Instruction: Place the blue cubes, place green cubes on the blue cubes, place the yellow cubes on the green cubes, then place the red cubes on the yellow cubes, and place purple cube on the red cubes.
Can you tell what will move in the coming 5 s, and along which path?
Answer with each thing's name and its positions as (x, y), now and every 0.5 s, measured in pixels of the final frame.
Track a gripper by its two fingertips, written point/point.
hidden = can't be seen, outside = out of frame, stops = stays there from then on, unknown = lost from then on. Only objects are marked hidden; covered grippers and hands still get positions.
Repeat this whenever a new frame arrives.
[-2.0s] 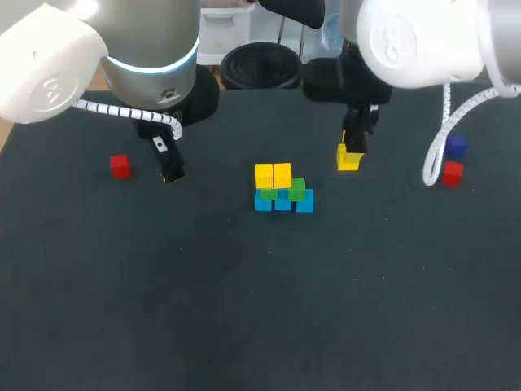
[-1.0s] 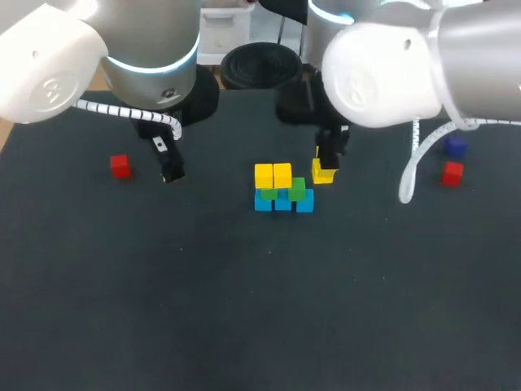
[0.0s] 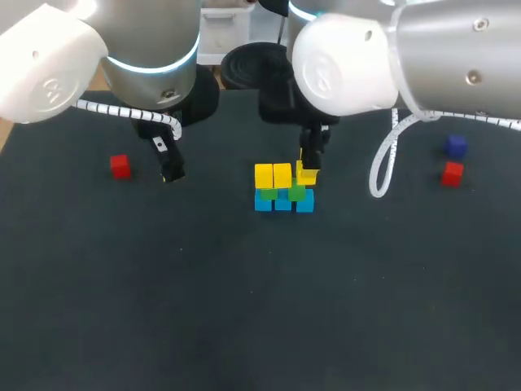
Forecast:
robot's right gripper: (309, 176)/(308, 164) (306, 176)/(305, 164) (306, 178)/(305, 166) (305, 177)/(303, 166) (304, 178)/(303, 167) (304, 179)/(303, 168) (304, 179)/(302, 168) (305, 186)/(302, 163) (304, 177)/(303, 145) (332, 139)/(340, 106) (392, 137)/(410, 102)

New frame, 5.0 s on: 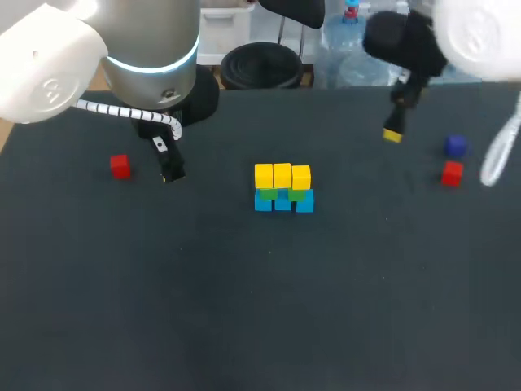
red cube: (452, 173) (452, 173) (452, 173) (452, 173) (452, 173) (452, 173) (451, 174) (446, 172) (427, 154) (405, 143) (383, 133)
robot's right gripper: (392, 137)/(410, 102) (451, 167)/(478, 133) (455, 183)/(477, 149) (446, 191)/(458, 156) (452, 192)/(461, 159) (451, 194)/(461, 161) (451, 187)/(458, 165) (451, 182)/(454, 171) (428, 161)/(431, 149) (407, 145)/(408, 132) (386, 139)/(386, 126)

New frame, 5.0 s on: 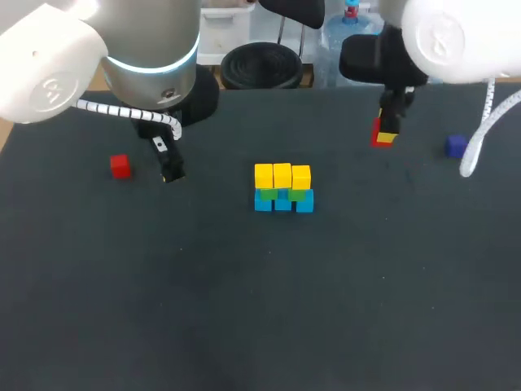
red cube: (383, 133) (381, 132) (380, 130) (353, 136) (326, 143) (303, 149) (299, 154) (295, 159) stops
robot's right gripper: (386, 139)/(386, 126) (383, 136)/(383, 123) (383, 136)/(383, 123) (350, 131)/(349, 118) (319, 146)/(317, 134) (304, 156)/(302, 143) (299, 164)/(297, 152) (297, 167)/(295, 155) stops

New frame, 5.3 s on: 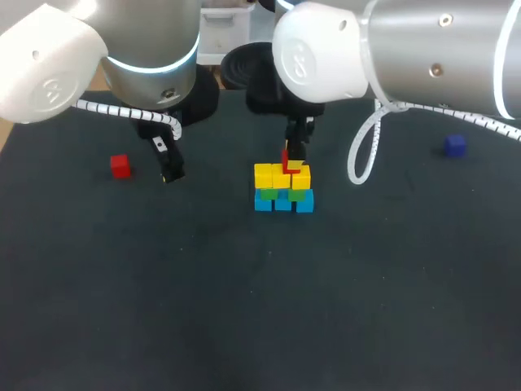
robot's left gripper: (144, 127)/(167, 174) (144, 127)/(167, 174) (144, 127)/(167, 174) (144, 127)/(167, 174) (144, 127)/(167, 174) (144, 127)/(167, 174) (148, 120)/(173, 167) (102, 130)/(132, 172) (112, 150)/(125, 195) (124, 148)/(136, 193) (85, 125)/(104, 169)
robot's right gripper: (294, 167)/(293, 156) (298, 180)/(294, 149) (298, 159)/(295, 125) (314, 134)/(312, 95) (334, 132)/(338, 87) (354, 147)/(364, 100) (359, 153)/(370, 102) stops

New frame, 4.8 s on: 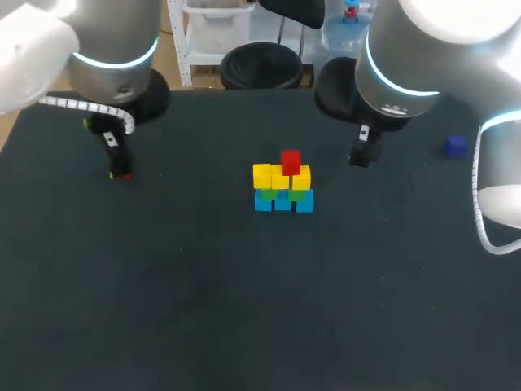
red cube: (121, 167) (121, 167) (121, 167) (121, 167) (121, 167) (121, 167) (121, 159) (121, 150) (124, 131) stops
robot's left gripper: (93, 126)/(115, 171) (97, 124)/(104, 167) (104, 128)/(107, 167) (113, 136)/(114, 172) (116, 145)/(117, 179) (118, 148)/(119, 180) (119, 158)/(120, 169) (117, 148)/(118, 159) (122, 120)/(125, 133) (117, 114)/(121, 128) (113, 117)/(117, 132)

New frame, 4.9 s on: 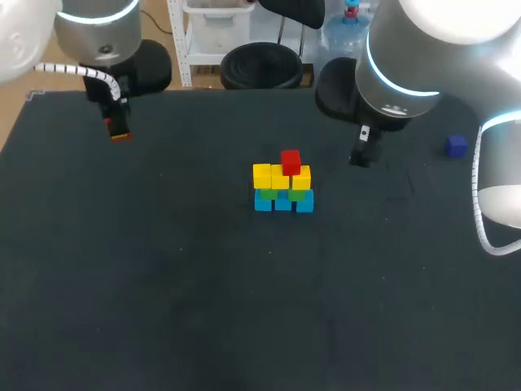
red cube: (119, 129) (142, 134) (174, 134) (199, 144) (221, 155) (240, 157) (246, 157) (251, 157) (258, 157) (264, 158) (268, 162)
robot's left gripper: (113, 117)/(118, 132) (138, 124)/(140, 139) (172, 127)/(168, 139) (211, 143)/(207, 153) (222, 148)/(221, 159) (239, 150)/(239, 160) (245, 150)/(244, 160) (248, 149)/(247, 159) (258, 148)/(257, 159) (265, 150)/(263, 161) (269, 156)/(268, 166)
robot's right gripper: (359, 156)/(371, 102) (359, 155)/(371, 102) (359, 155)/(371, 102) (359, 155)/(371, 102) (359, 155)/(371, 102) (359, 156)/(371, 102) (353, 138)/(367, 83) (396, 108)/(419, 48) (447, 127)/(481, 68) (476, 114)/(516, 55) (500, 120)/outside

